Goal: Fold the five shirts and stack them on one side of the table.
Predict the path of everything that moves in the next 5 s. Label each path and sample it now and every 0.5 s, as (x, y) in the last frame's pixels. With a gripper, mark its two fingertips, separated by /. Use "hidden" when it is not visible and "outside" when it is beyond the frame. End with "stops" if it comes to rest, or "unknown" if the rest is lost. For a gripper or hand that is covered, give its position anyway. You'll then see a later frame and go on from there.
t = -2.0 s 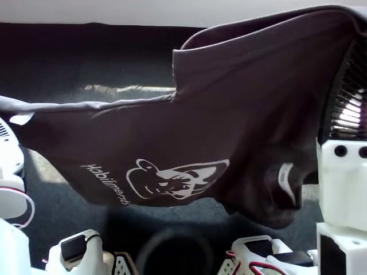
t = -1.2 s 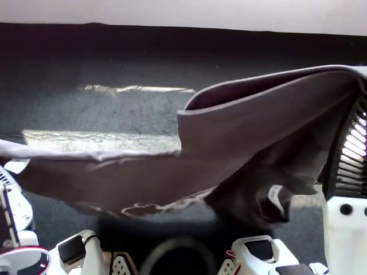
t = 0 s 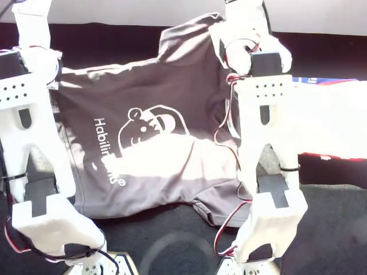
dark gray printed T-shirt: (158, 133) (160, 142) (162, 150) (166, 158) (170, 165) (174, 170) stops
left gripper: (53, 73)/(49, 71) (63, 94)/(59, 92) (73, 114)/(69, 112) (78, 137)/(74, 135) (80, 162)/(76, 159) (83, 183)/(79, 181) (85, 199)/(81, 197) (88, 201)/(82, 201) (87, 194)/(74, 194) (88, 183)/(68, 184) (91, 161)/(74, 163)
right gripper: (227, 32)/(232, 31) (223, 55)/(229, 53) (219, 77)/(225, 76) (224, 92)/(230, 91) (235, 102)/(241, 101) (253, 152)/(259, 151) (258, 174)/(264, 173) (256, 188)/(264, 187) (256, 176)/(269, 175) (250, 163)/(267, 161) (229, 151)/(244, 147)

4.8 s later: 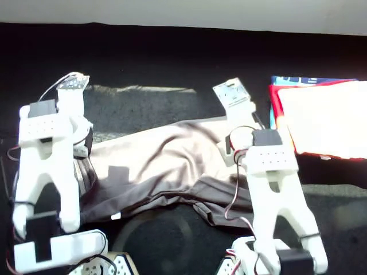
dark gray printed T-shirt: (173, 171) (173, 171) (170, 167) stops
left gripper: (89, 167)/(70, 170) (94, 153)/(79, 155) (69, 152)/(58, 153) (65, 145)/(55, 147) (78, 148)/(66, 150) (79, 149)/(67, 151) (78, 150)/(68, 153) (78, 150)/(68, 153) (77, 147)/(67, 151) stops
right gripper: (236, 152)/(252, 149) (221, 150)/(235, 145) (224, 145)/(232, 142) (225, 143)/(231, 141) (215, 138)/(229, 133) (214, 140)/(229, 135) (214, 142)/(228, 138) (215, 142)/(228, 139) (219, 140)/(229, 137) (222, 137)/(230, 135) (223, 135)/(230, 133)

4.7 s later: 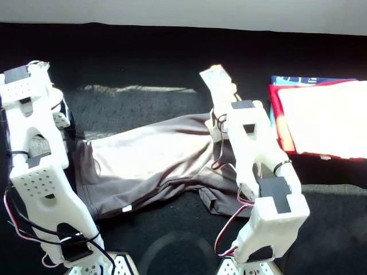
dark gray printed T-shirt: (170, 164) (170, 165) (170, 165) (170, 166) (168, 166) (168, 166) (170, 165) (172, 156) (174, 151) stops
left gripper: (76, 143)/(65, 148) (76, 149)/(67, 152) (76, 155)/(69, 157) (77, 160)/(71, 161) (67, 160)/(60, 163) (65, 162)/(55, 167) (86, 181)/(72, 179) (87, 160)/(80, 160) (89, 141)/(80, 142) (94, 148)/(79, 149) (103, 177)/(88, 177)
right gripper: (224, 136)/(231, 134) (223, 134)/(229, 132) (221, 132)/(228, 129) (220, 129)/(227, 127) (216, 126)/(227, 123) (212, 123)/(228, 118) (216, 128)/(227, 124) (224, 115)/(230, 113) (229, 103)/(239, 102) (235, 94)/(252, 94) (233, 111)/(253, 110)

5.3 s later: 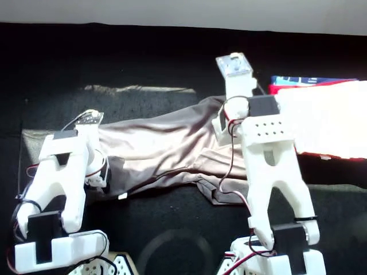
right gripper: (227, 140)/(247, 137) (224, 158)/(240, 155) (228, 179)/(240, 175) (219, 184)/(231, 178) (211, 187)/(226, 178) (218, 189)/(231, 181) (220, 194)/(232, 186) (224, 193)/(236, 186) (216, 194)/(229, 186) (213, 184)/(227, 175) (211, 171)/(221, 164)

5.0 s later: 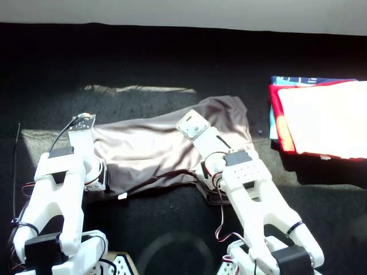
dark gray printed T-shirt: (174, 152) (174, 153) (174, 153) (174, 153) (173, 153) (168, 148) (162, 143) (161, 144) stops
right gripper: (211, 171)/(221, 164) (205, 190)/(215, 182) (226, 191)/(241, 183) (224, 200)/(237, 190) (227, 193)/(233, 187) (229, 162)/(234, 158) (228, 126)/(233, 123) (224, 114)/(232, 111) (217, 116)/(231, 111) (170, 143)/(183, 137) (167, 161)/(178, 154)

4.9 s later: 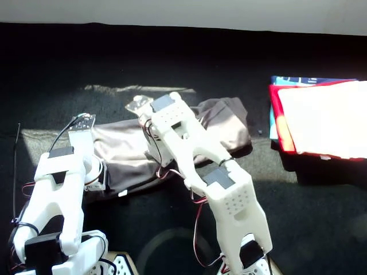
dark gray printed T-shirt: (159, 146) (159, 146) (159, 146) (159, 146) (160, 146) (153, 147) (121, 155) (114, 156) (140, 149) (153, 148) (158, 150)
left gripper: (105, 194)/(96, 193) (105, 192)/(93, 192) (99, 181)/(81, 183) (90, 166)/(66, 172) (94, 165)/(79, 167) (80, 167)/(73, 168) (42, 165)/(36, 167) (59, 152)/(53, 153) (143, 135)/(137, 134) (182, 125)/(176, 124) (201, 123)/(178, 120)
right gripper: (165, 164)/(175, 157) (185, 142)/(199, 136) (217, 143)/(232, 137) (253, 155)/(267, 148) (257, 156)/(271, 150) (267, 169)/(279, 166) (267, 192)/(276, 191) (265, 205)/(272, 203) stops

